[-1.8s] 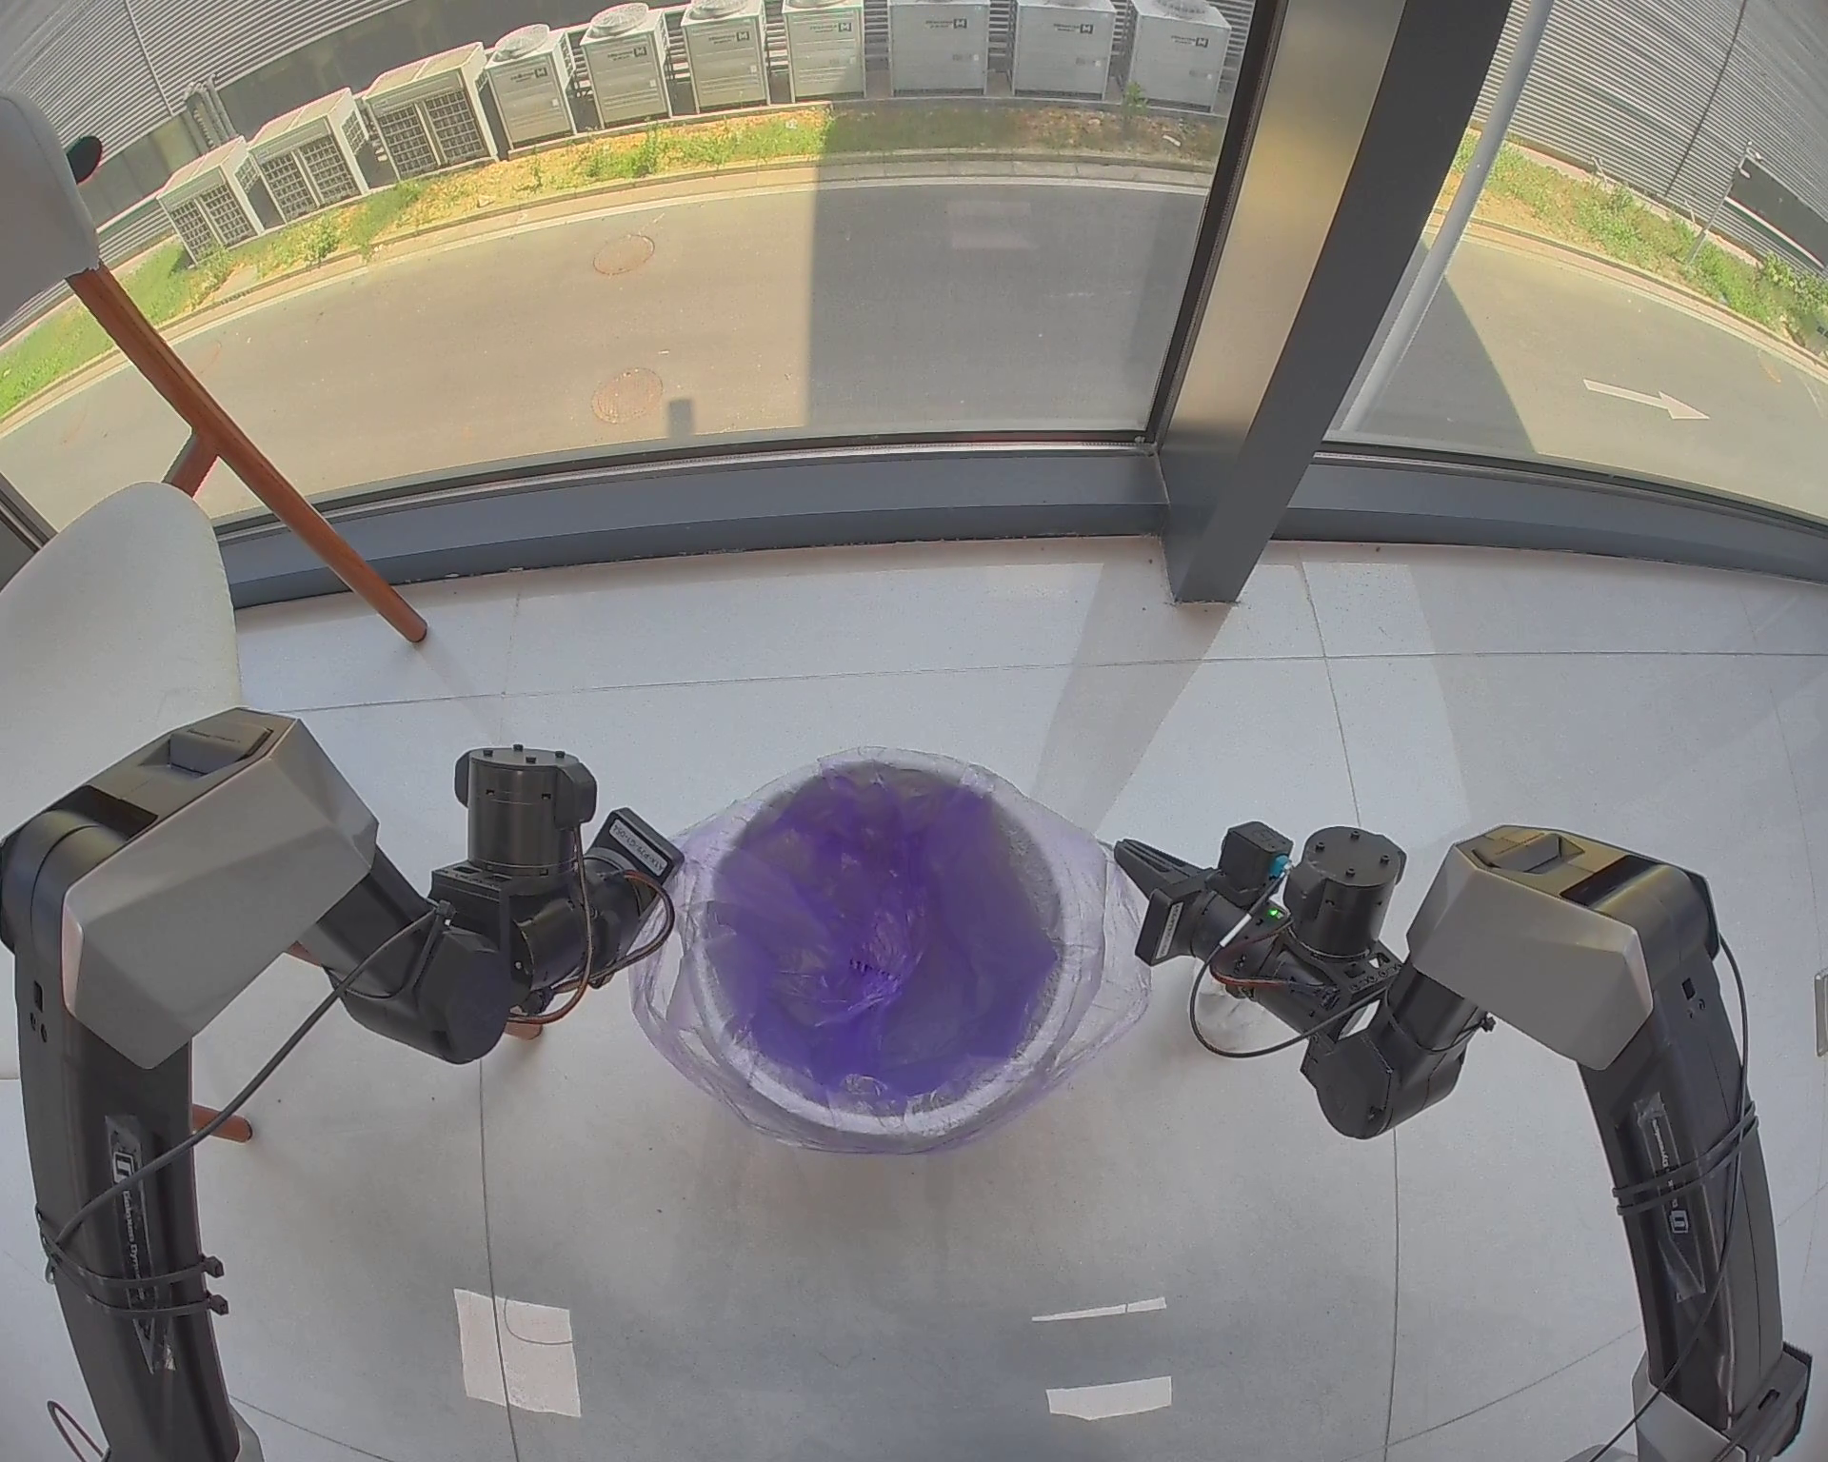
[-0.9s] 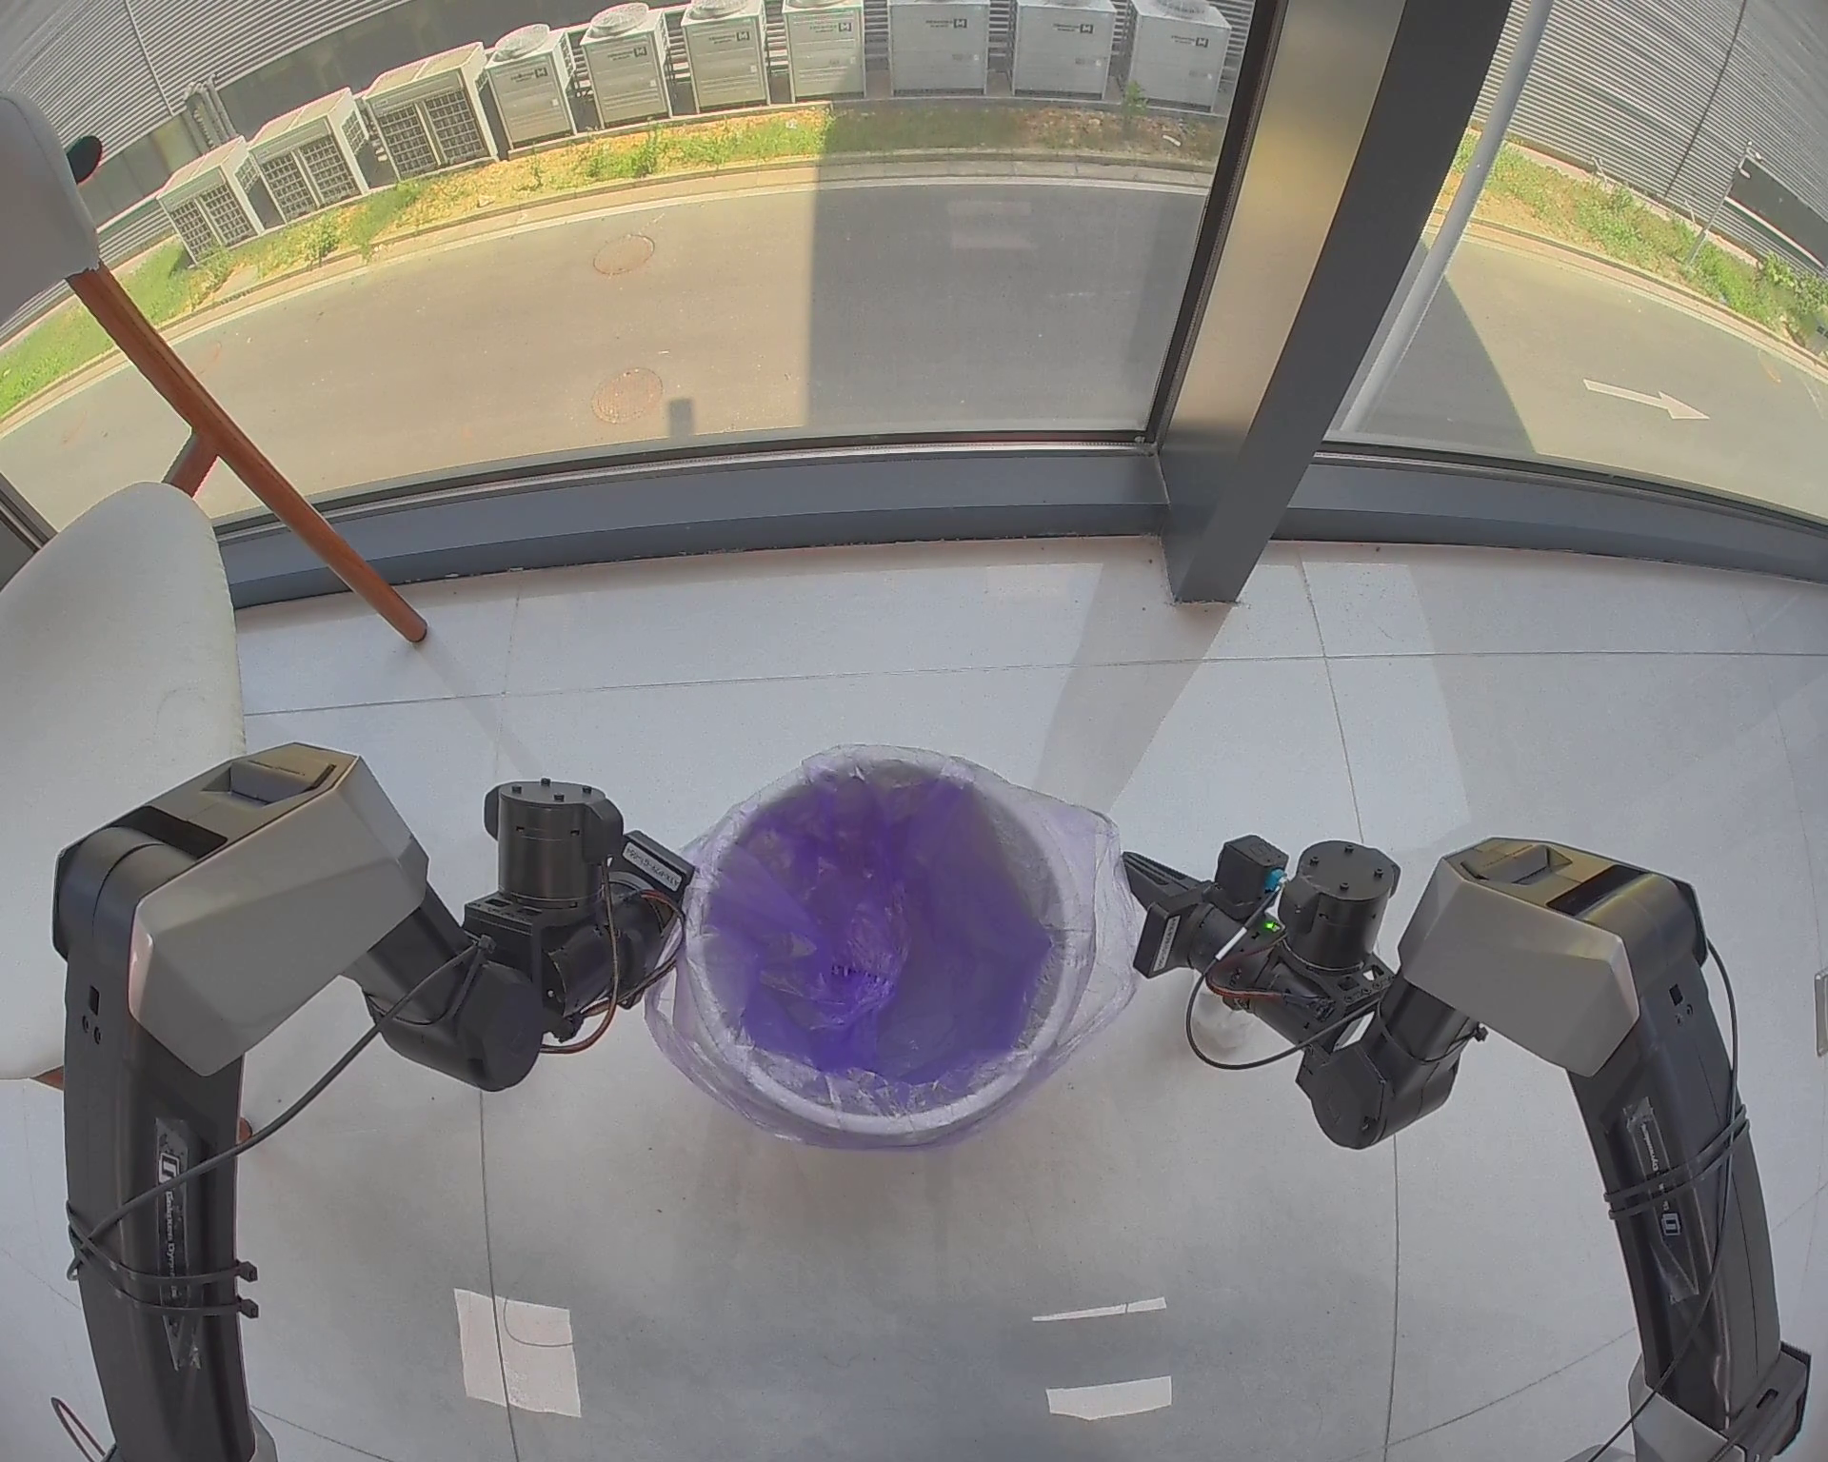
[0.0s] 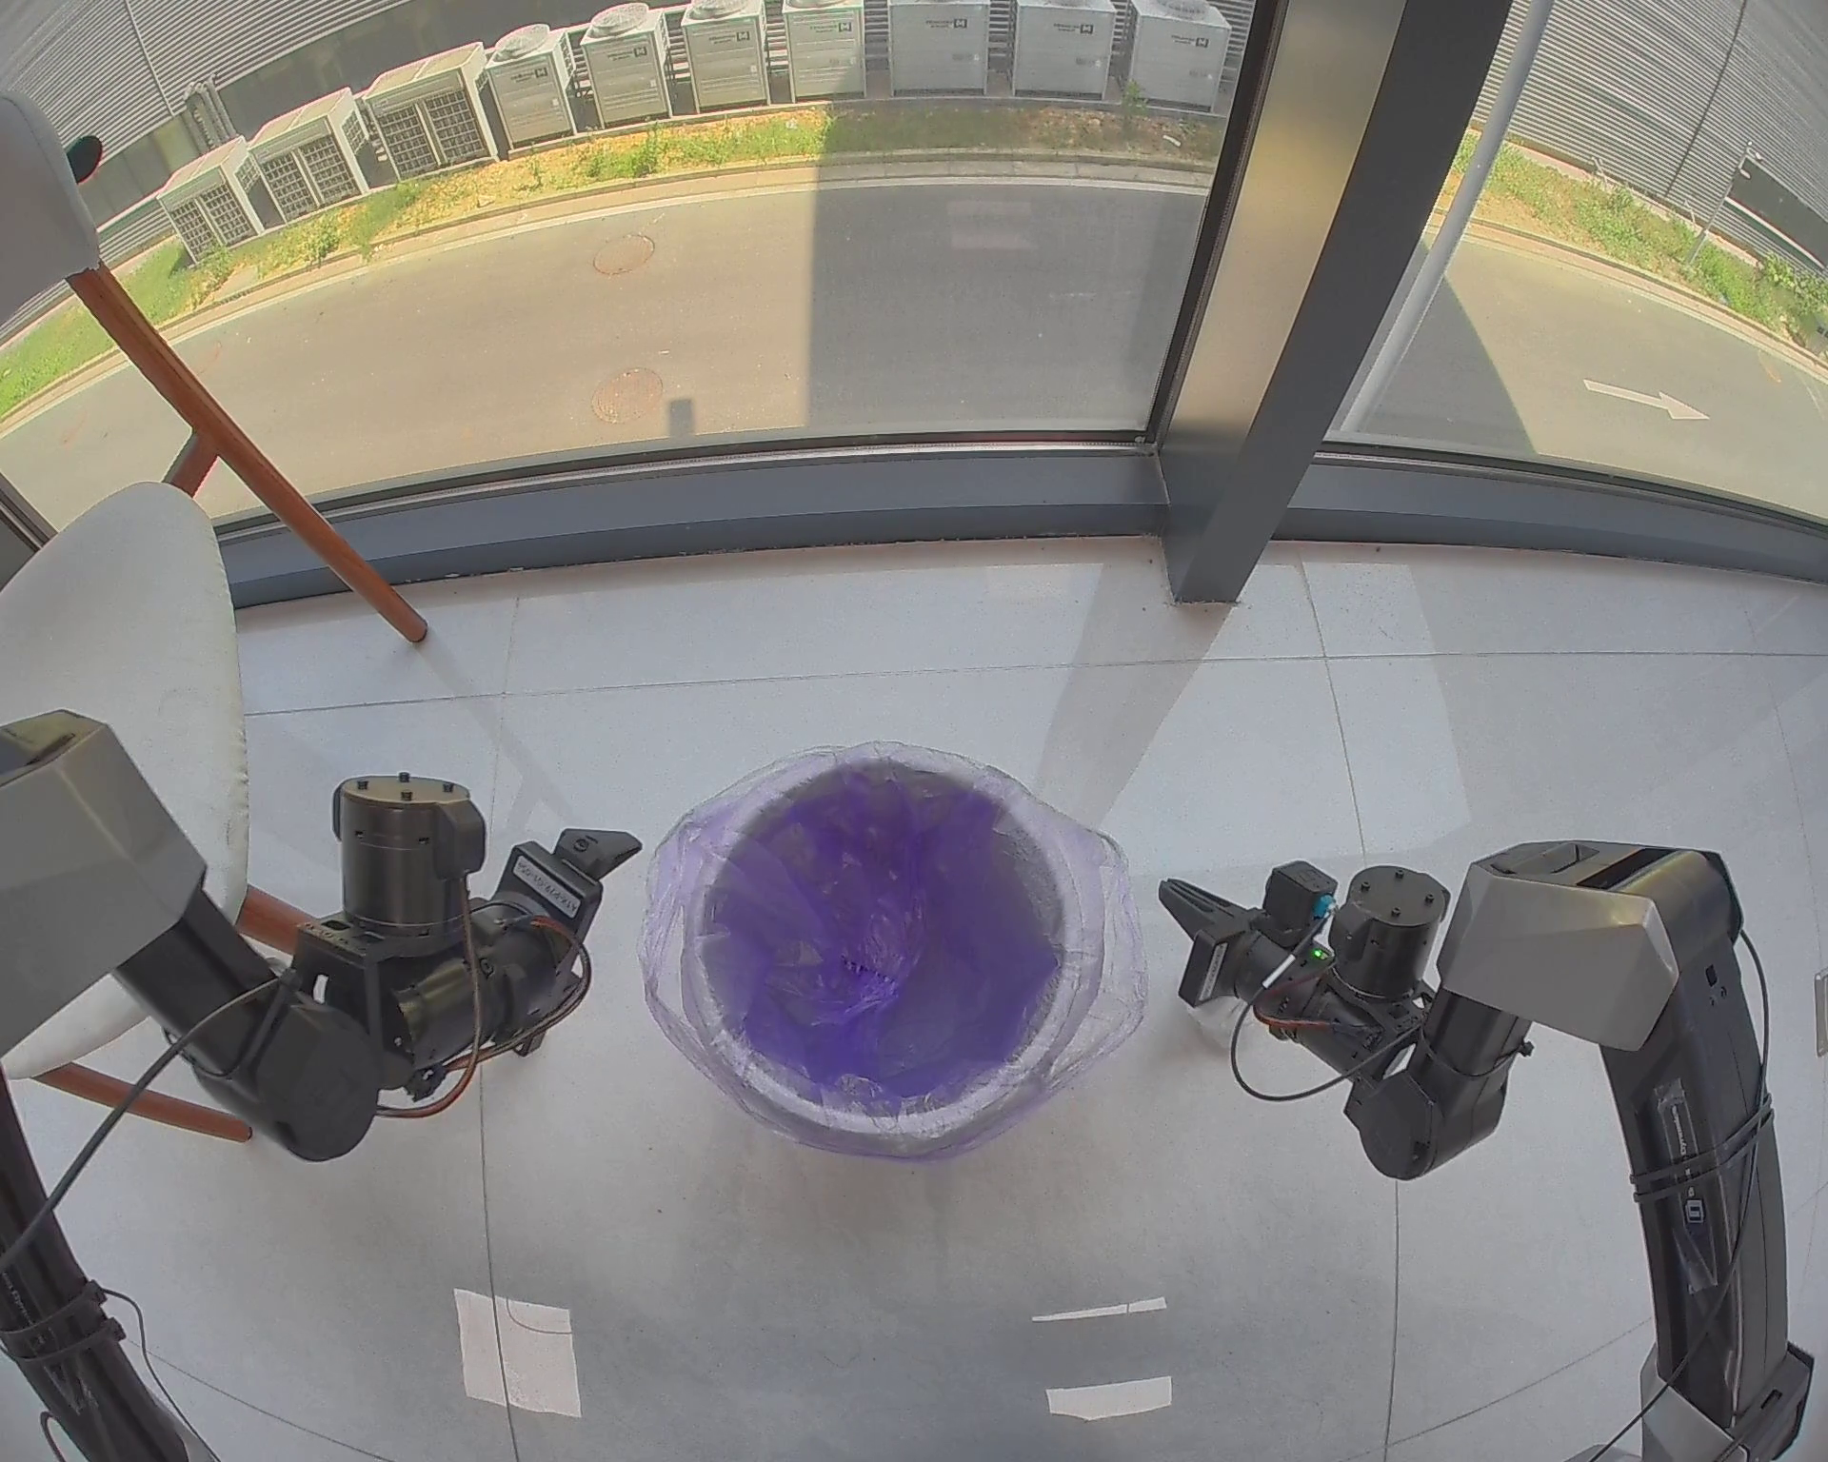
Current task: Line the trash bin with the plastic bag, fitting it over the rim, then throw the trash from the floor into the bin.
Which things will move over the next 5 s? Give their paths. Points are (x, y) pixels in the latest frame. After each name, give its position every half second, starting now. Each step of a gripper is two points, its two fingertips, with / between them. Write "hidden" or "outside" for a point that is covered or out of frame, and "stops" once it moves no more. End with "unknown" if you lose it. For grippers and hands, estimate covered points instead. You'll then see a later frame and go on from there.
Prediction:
robot's left gripper: (571, 977)/(627, 851) (550, 1094)/(624, 975) (569, 1093)/(642, 981) (611, 1090)/(681, 988) (650, 1053)/(653, 1048) (656, 1052)/(660, 1047) (660, 1054)/(664, 1049) (659, 1054)/(663, 1049) (671, 1047)/(674, 1042) (659, 1086)/(663, 1082) (665, 1068)/(670, 1065)
robot's right gripper: (1167, 889)/(1171, 888) (1219, 928)/(1223, 927) (1233, 912)/(1238, 911) (1240, 910)/(1244, 908) (1226, 1040)/(1231, 1039) (1101, 1086)/(1168, 1065) (1063, 1062)/(1165, 1062) (1093, 1051)/(1106, 1051) (1091, 1071)/(1095, 1071) stops

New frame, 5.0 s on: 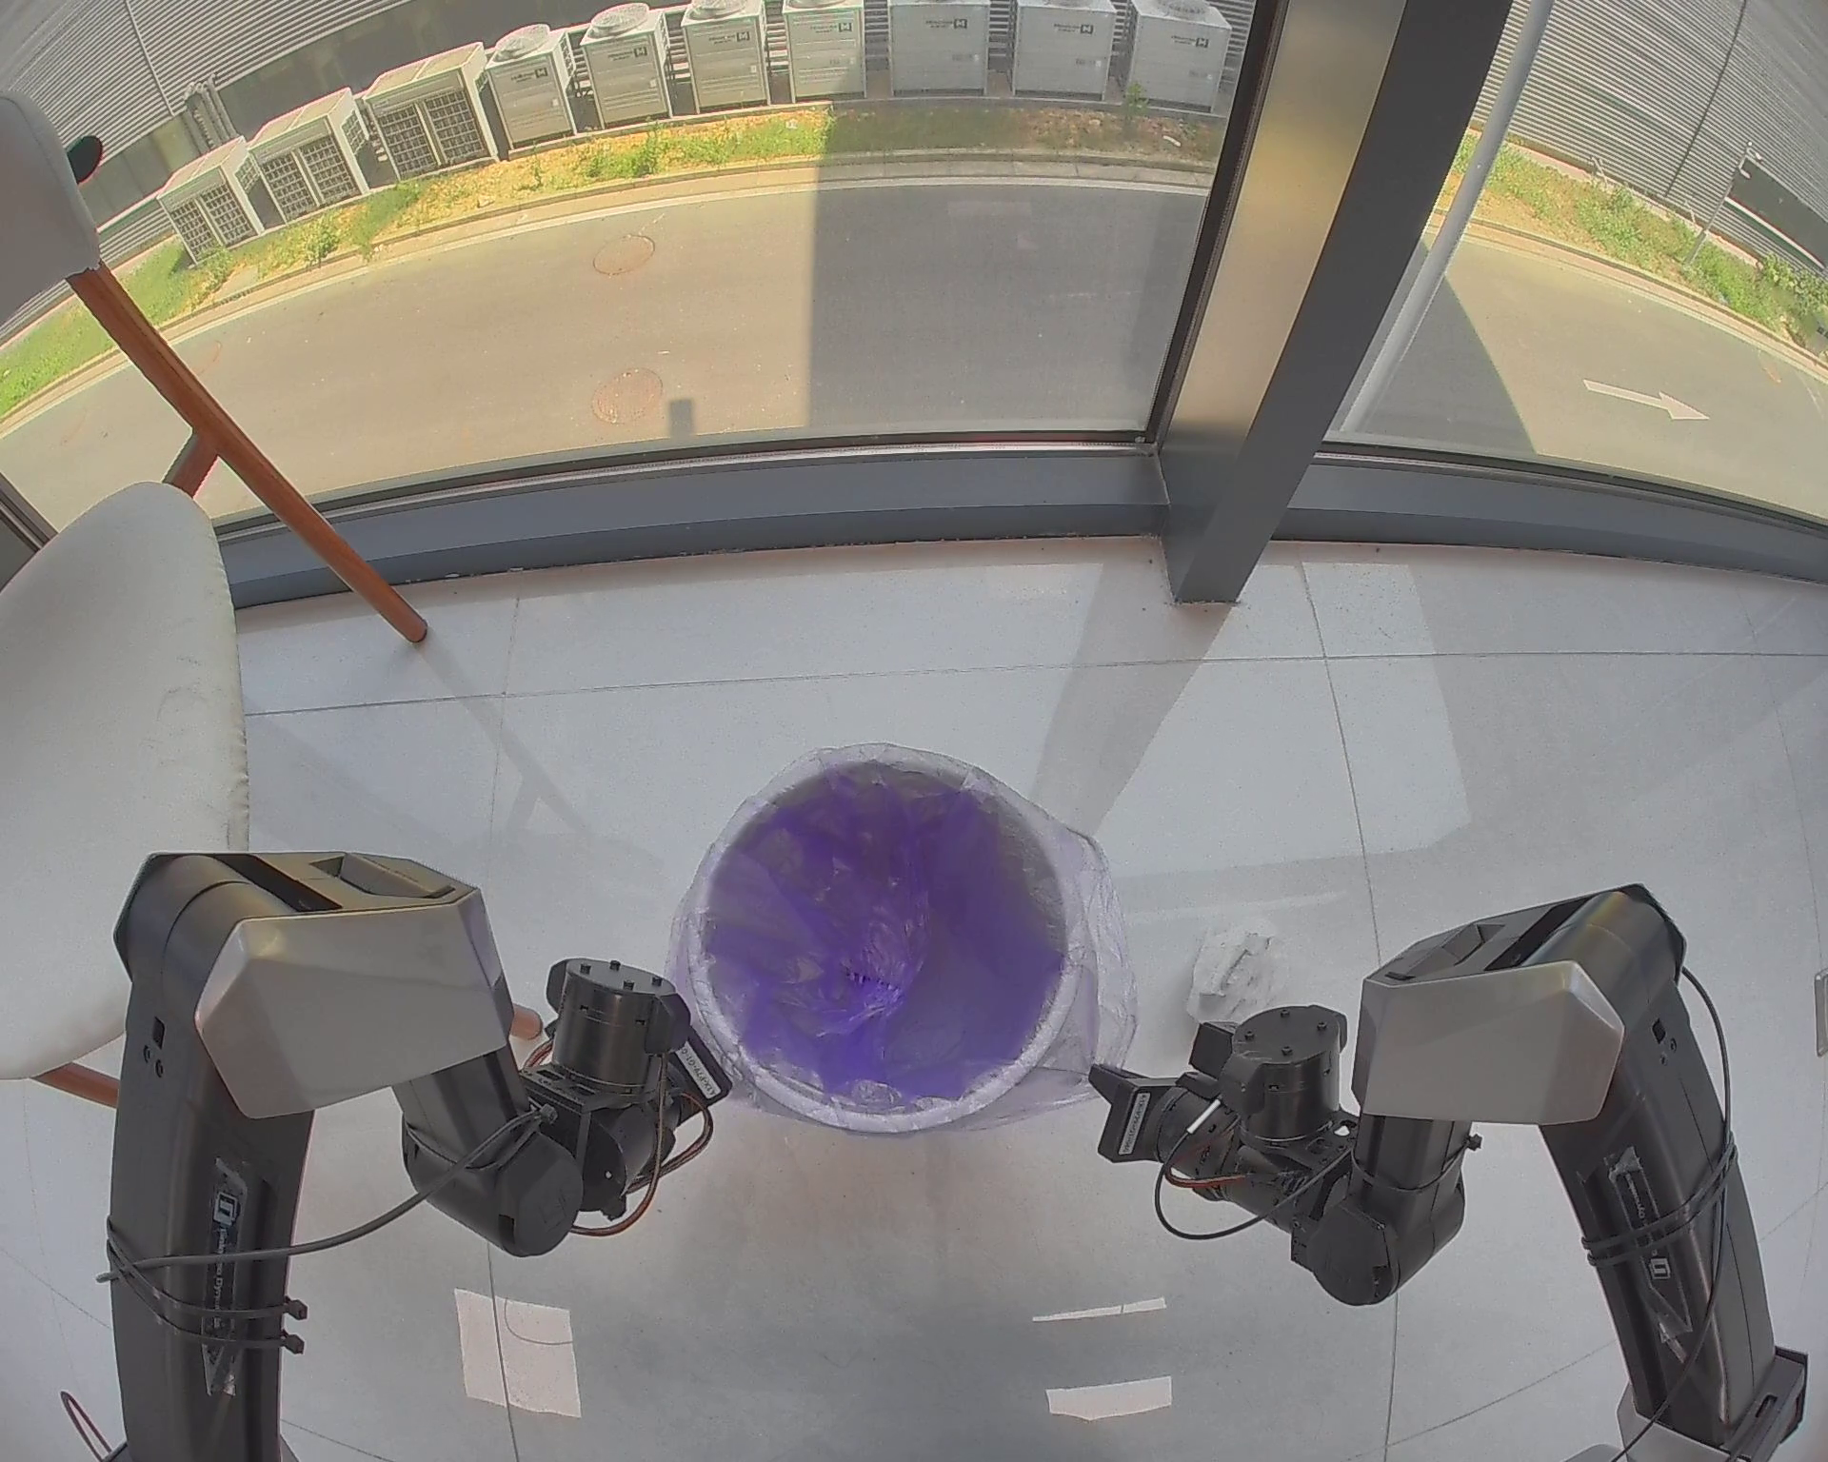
crumpled white trash: (1231, 979) (1231, 979) (1231, 979) (1231, 979) (1231, 979) (1231, 979) (1232, 980) (1242, 979) (1269, 956) (1243, 898) (1163, 869)
robot's left gripper: (665, 1068)/(670, 1065) (656, 1087)/(692, 1066) (588, 1120)/(697, 1063) (505, 1098)/(625, 1044) (435, 1088)/(549, 1039) (360, 1069)/(469, 1027) (331, 1052)/(438, 1008) (330, 1054)/(437, 1010) (318, 1041)/(424, 994) (285, 962)/(397, 937) (188, 908)/(299, 881)
robot's right gripper: (1097, 1074)/(1101, 1075) (1098, 1067)/(1116, 1068) (1082, 1094)/(1187, 1097) (1216, 1054)/(1318, 1056) (1268, 1012)/(1366, 1010) (1237, 944)/(1332, 937) (1193, 968)/(1287, 959) (1219, 966)/(1237, 964) (1270, 939)/(1288, 938) (1313, 866)/(1333, 863) (1116, 828)/(1138, 821)

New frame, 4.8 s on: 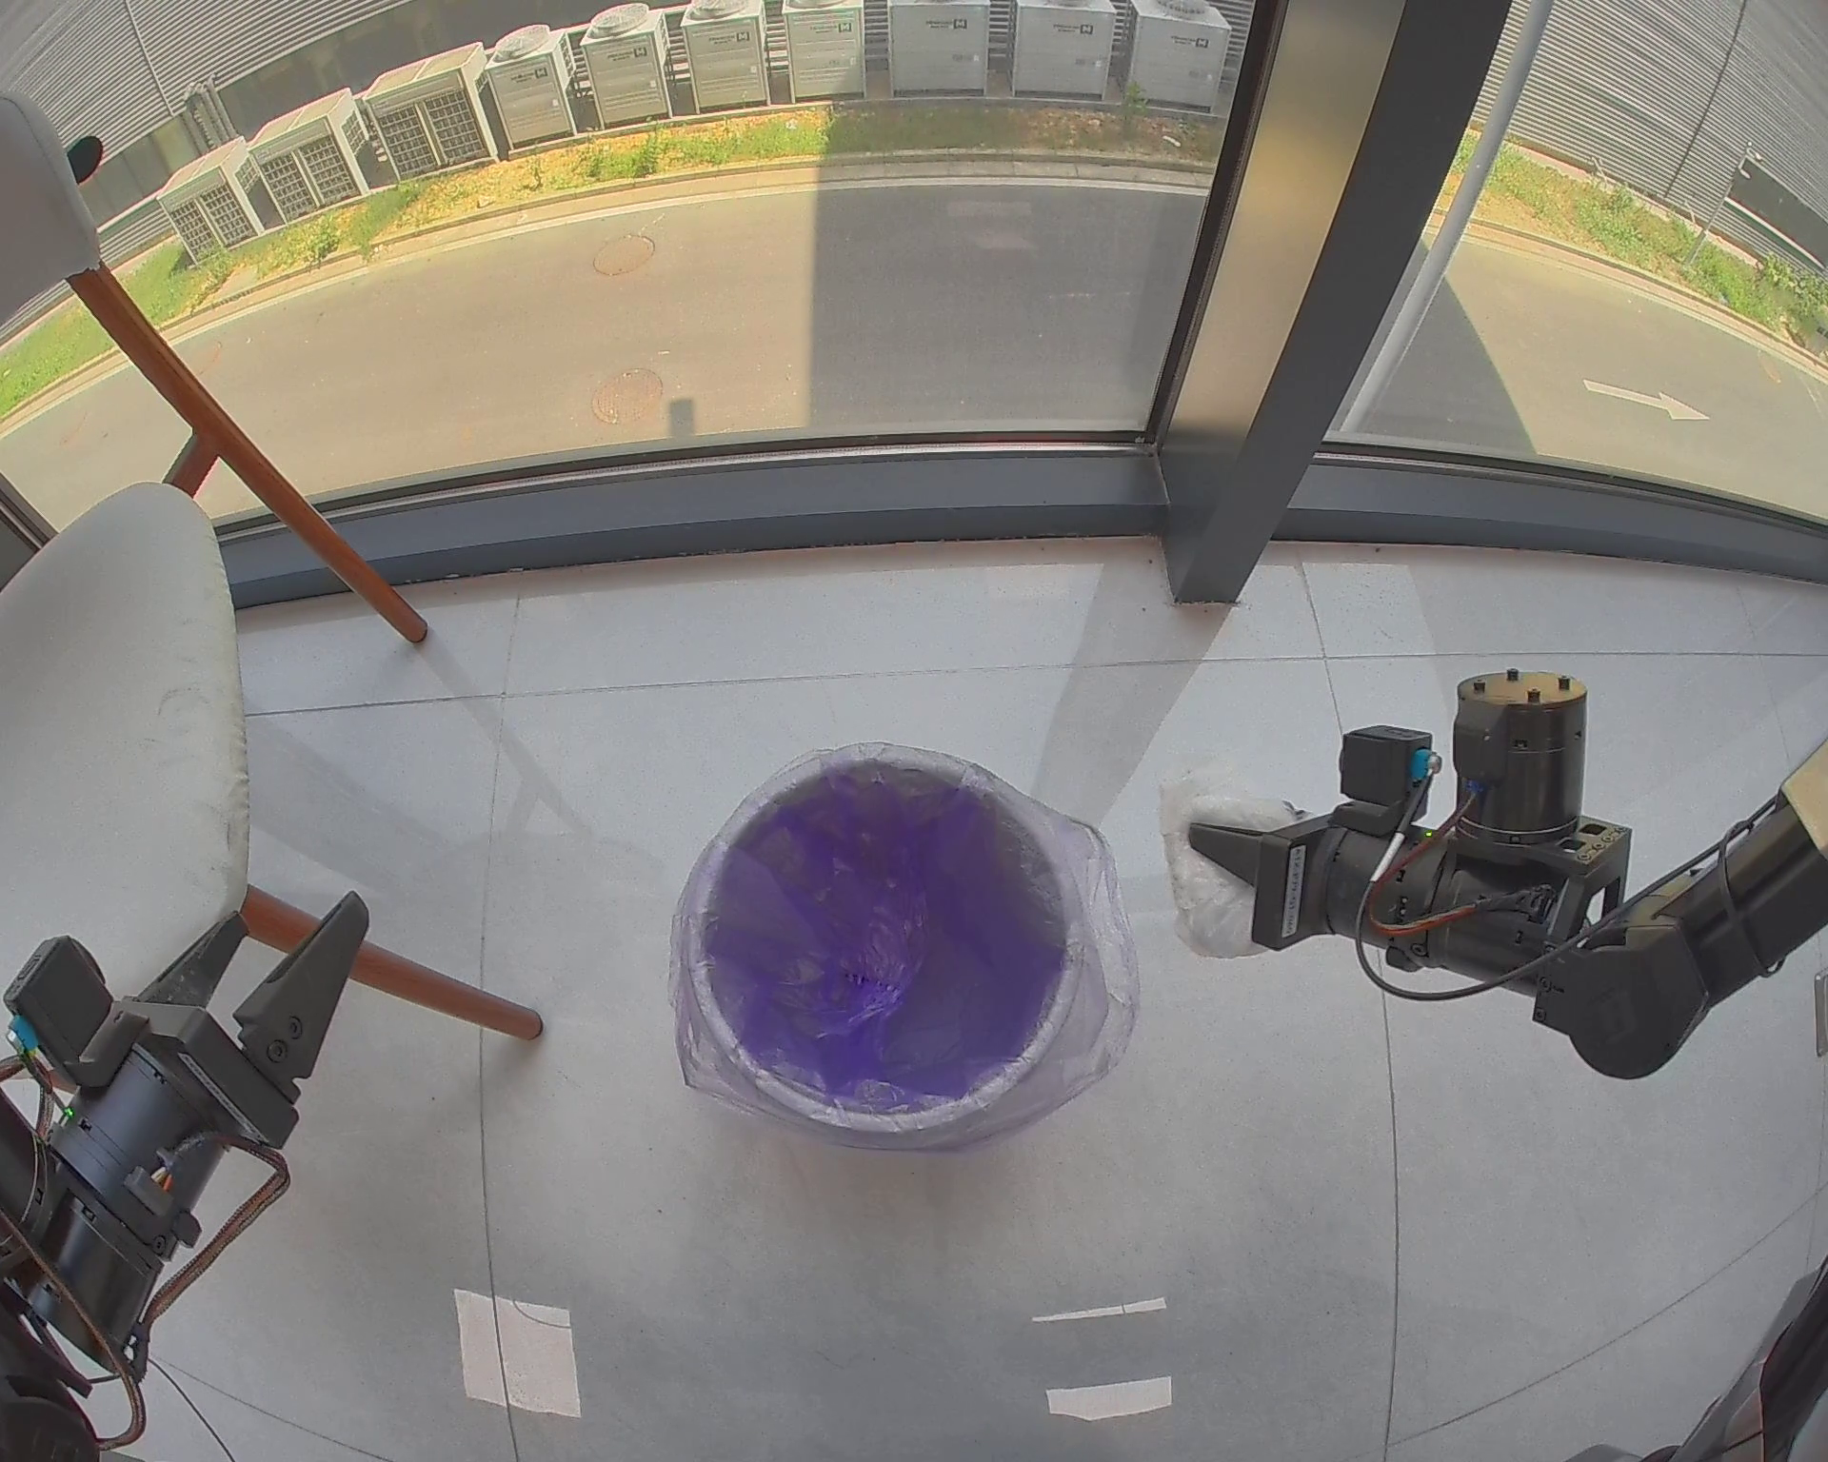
crumpled white trash: (1228, 862) (1065, 879) (903, 897) (893, 925) (885, 948) stops
robot's left gripper: (234, 926)/(347, 905) (143, 889)/(251, 861) (102, 880)/(207, 848) (97, 883)/(202, 851) (99, 886)/(205, 854) (83, 891)/(186, 856) (57, 887)/(157, 848) (54, 983)/(155, 973) (118, 1220)/(232, 1260) (102, 1221)/(225, 1289) (80, 1228)/(209, 1289)
robot's right gripper: (1201, 835)/(1222, 829) (1009, 823)/(1032, 814) (875, 883)/(898, 873) (852, 920)/(874, 910) (805, 912)/(922, 863) (958, 693)/(1091, 673) (1503, 595)/(1601, 609) (1754, 857)/outside (1698, 1220)/(1798, 1154) (1718, 1227)/(1817, 1158) (1719, 1228)/(1817, 1158)

